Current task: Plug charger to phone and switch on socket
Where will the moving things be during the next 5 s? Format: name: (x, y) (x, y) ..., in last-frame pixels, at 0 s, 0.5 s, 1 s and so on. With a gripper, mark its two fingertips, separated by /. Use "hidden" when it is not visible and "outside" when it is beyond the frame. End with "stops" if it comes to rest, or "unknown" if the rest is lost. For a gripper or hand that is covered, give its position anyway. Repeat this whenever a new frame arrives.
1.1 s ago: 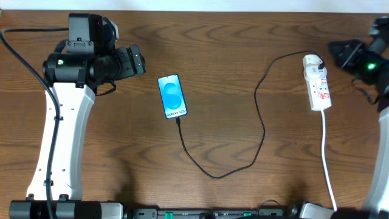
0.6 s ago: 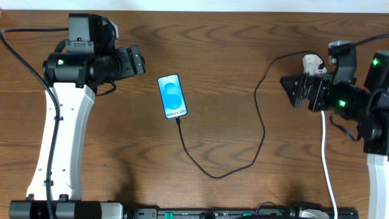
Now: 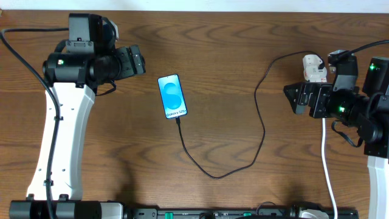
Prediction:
robot's left gripper: (113, 64)/(142, 58) (113, 64)/(142, 58) (113, 64)/(142, 58) (113, 64)/(142, 58) (113, 64)/(142, 58) (113, 64)/(142, 58) (113, 66)/(142, 59) (98, 56)/(131, 50) (88, 90)/(120, 84) (82, 116)/(116, 111) (88, 125)/(121, 122)
robot's right gripper: (294, 86)/(325, 87) (308, 89)/(345, 90) (297, 115)/(332, 115) (289, 122)/(322, 121) (290, 124)/(323, 126) stops

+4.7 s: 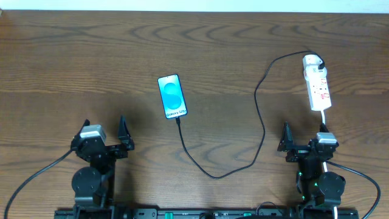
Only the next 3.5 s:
robot's left gripper: (84, 121)/(118, 118) (90, 126)/(122, 124) stops

